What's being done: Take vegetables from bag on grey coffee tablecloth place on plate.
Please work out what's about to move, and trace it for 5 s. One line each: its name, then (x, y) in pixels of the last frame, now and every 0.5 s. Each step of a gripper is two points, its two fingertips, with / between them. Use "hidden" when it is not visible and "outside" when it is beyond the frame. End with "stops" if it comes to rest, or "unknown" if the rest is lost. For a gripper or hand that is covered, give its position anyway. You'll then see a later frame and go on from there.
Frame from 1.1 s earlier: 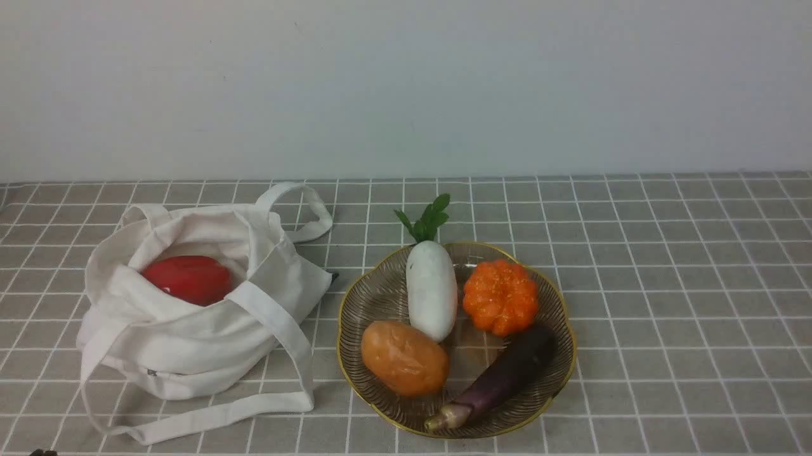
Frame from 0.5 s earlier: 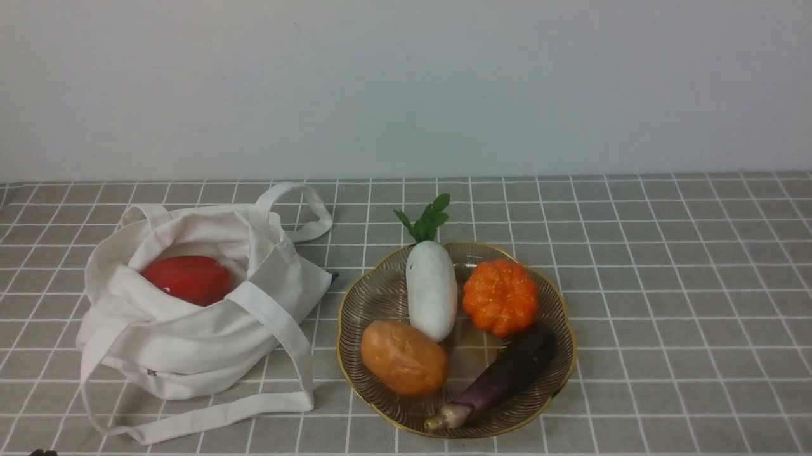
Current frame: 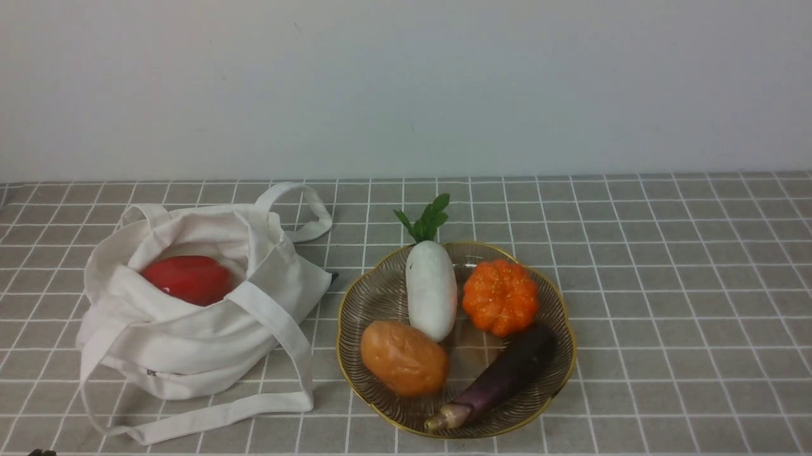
red bell pepper: (188, 282) (188, 282) (188, 282) (188, 282) (188, 282) (188, 282) (180, 282) (175, 283) (178, 286) (161, 242) (306, 245)
robot's left gripper: outside (23, 397)/(23, 397) outside (87, 248)/(87, 248) (142, 245)/(171, 254) (155, 263)/(205, 283) (169, 255)/(213, 283) (158, 252)/(195, 283) (193, 266)/(212, 291) (165, 196)/(194, 219) (323, 218)/(355, 234)

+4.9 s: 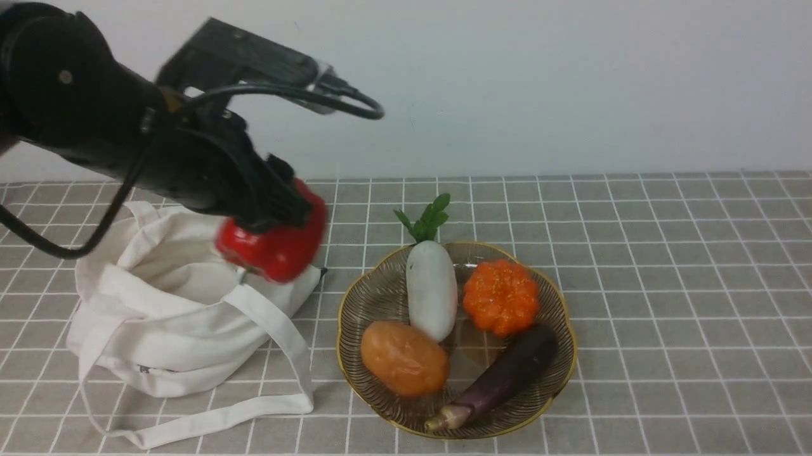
red bell pepper: (272, 232) (443, 296) (480, 337) (463, 336) (457, 336) stops
brown potato: (405, 357) (405, 357) (393, 358) (387, 357) stops
robot's left gripper: (265, 195)/(298, 212) (432, 261)/(463, 270) (438, 263)/(489, 274) (400, 144)/(402, 145) (94, 44)/(94, 44) outside outside (15, 445)/(15, 445) outside stops

